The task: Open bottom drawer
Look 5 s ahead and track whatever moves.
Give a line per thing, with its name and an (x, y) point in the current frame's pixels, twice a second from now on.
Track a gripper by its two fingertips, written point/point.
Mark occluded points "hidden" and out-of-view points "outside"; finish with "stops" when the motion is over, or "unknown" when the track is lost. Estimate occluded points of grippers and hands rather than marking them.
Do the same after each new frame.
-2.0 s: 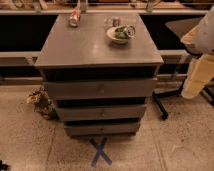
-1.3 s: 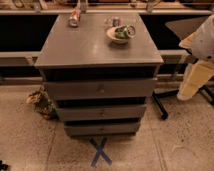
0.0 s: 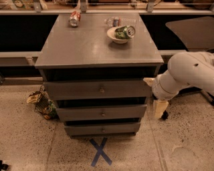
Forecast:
robot gripper: (144, 79)/(157, 118) (140, 90)/(154, 125) (138, 96)/(152, 131) (139, 101)/(152, 135) (137, 108)/(150, 141) (134, 117)/(145, 148) (130, 125)/(141, 155) (130, 125)/(140, 154) (129, 127)/(137, 154) (127, 124)/(135, 150) (125, 123)/(132, 147)

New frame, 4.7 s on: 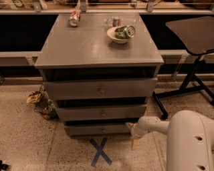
robot gripper: (126, 124)/(134, 149) (125, 123)/(132, 147) (123, 122)/(129, 144) (122, 121)/(127, 141) (121, 122)/(124, 137) (121, 122)/(123, 137) (121, 123)/(126, 143) (121, 122)/(128, 145) (120, 121)/(127, 144) (120, 120)/(127, 144) (120, 120)/(125, 142)

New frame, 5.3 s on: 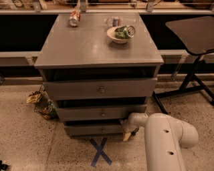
robot gripper: (120, 121)/(124, 140) (120, 121)/(123, 136) (121, 122)/(121, 132) (121, 122)/(121, 132) (121, 122)/(121, 132) (121, 122)/(121, 132) (121, 122)/(121, 132) (121, 122)/(121, 132) (121, 122)/(121, 132) (121, 122)/(121, 132) (121, 121)/(124, 138)

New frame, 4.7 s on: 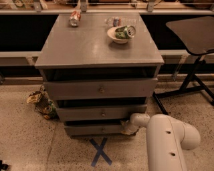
robot gripper: (121, 122)/(121, 132) (121, 121)/(125, 141) (121, 121)/(127, 143) (121, 120)/(126, 142) (121, 119)/(124, 138) (121, 119)/(124, 137) (121, 119)/(124, 137) (120, 119)/(123, 138) (120, 120)/(124, 140) (120, 120)/(124, 139) (120, 120)/(121, 133)

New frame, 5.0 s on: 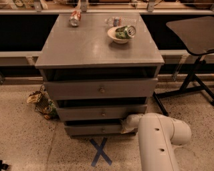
robot gripper: (120, 120)/(121, 133) (121, 122)/(121, 132) (121, 123)/(121, 131) (121, 123)/(121, 132) (121, 123)/(121, 132) (121, 123)/(122, 135) (121, 122)/(125, 140) (121, 121)/(126, 145) (120, 124)/(125, 144) (120, 125)/(122, 138) (120, 125)/(121, 133)

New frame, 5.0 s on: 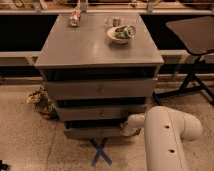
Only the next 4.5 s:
robot gripper: (120, 125)/(121, 133) (120, 126)/(121, 134) (120, 126)/(121, 134) (120, 127)/(121, 134) (120, 127)/(121, 134) (120, 127)/(121, 134) (120, 125)/(123, 140) (121, 125)/(124, 144) (120, 127)/(122, 138) (121, 128)/(122, 133)

